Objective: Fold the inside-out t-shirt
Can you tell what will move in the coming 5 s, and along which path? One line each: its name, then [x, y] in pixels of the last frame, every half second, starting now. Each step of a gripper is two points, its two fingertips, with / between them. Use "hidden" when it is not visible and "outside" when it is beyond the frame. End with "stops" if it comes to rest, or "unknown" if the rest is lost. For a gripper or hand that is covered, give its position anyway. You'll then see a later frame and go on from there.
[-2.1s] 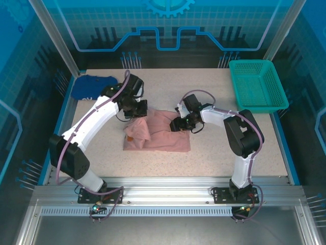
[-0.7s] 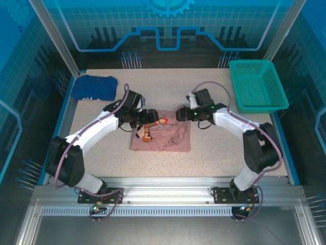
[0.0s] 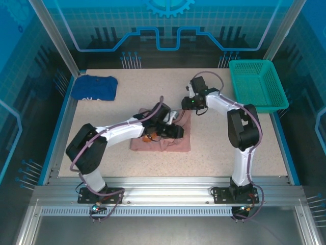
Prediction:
pink t-shirt: [162, 131] [162, 131] [162, 131] [162, 131] [164, 131] [165, 132] [166, 132] [169, 132] [171, 133] [176, 134] [178, 135]
robot's left gripper: [177, 136]/[183, 136] [175, 133]/[186, 136] [151, 132]/[161, 133] [166, 136]/[166, 137] [184, 142]/[192, 148] [150, 128]/[160, 128] [142, 140]/[153, 138] [151, 131]/[162, 129] [145, 124]/[155, 120] [154, 142]/[165, 141] [153, 108]/[165, 106]
robot's right gripper: [184, 107]/[189, 107] [188, 109]/[196, 109] [187, 117]/[195, 118] [188, 118]/[196, 119] [193, 116]/[202, 117] [187, 114]/[197, 115] [190, 106]/[192, 106] [190, 109]/[198, 108] [180, 136]/[186, 136] [185, 117]/[193, 116] [196, 113]/[209, 113]

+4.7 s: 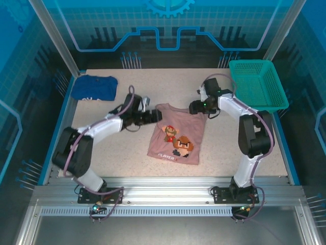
pink t-shirt: [178, 135] [178, 135] [177, 135] [178, 134] [179, 122] [177, 88] [176, 87] [177, 109] [178, 118] stops
robot's left gripper: [150, 120]/[161, 118] [155, 111]/[166, 110] [161, 115]/[169, 114] [165, 115]/[167, 115] [164, 105]/[164, 105] [160, 61]/[160, 61] [162, 128]/[162, 128] [160, 119]/[161, 119] [148, 115]/[157, 114] [152, 120]/[163, 116] [165, 118]/[169, 117]
robot's right gripper: [192, 111]/[204, 111] [195, 116]/[207, 116] [192, 118]/[199, 118] [193, 117]/[195, 117] [195, 102]/[196, 102] [195, 56]/[196, 55] [193, 123]/[194, 123] [192, 116]/[194, 116] [191, 113]/[199, 112] [193, 117]/[203, 116] [193, 119]/[204, 118]

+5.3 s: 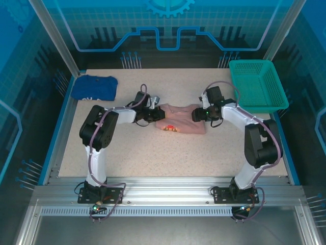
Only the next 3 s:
pink t-shirt: [180, 119] [141, 99] [121, 90] [105, 83] [98, 84] stops
robot's left gripper: [165, 117]/[165, 117] [131, 88]/[132, 88] [109, 78]/[110, 78] [93, 72]/[93, 72] [77, 72]/[87, 74] [86, 77]/[104, 76] [101, 123]/[117, 120]
robot's right gripper: [194, 118]/[205, 117] [195, 113]/[206, 113] [191, 114]/[202, 113] [189, 117]/[200, 116] [189, 117]/[200, 116] [196, 116]/[213, 112] [215, 121]/[233, 119]

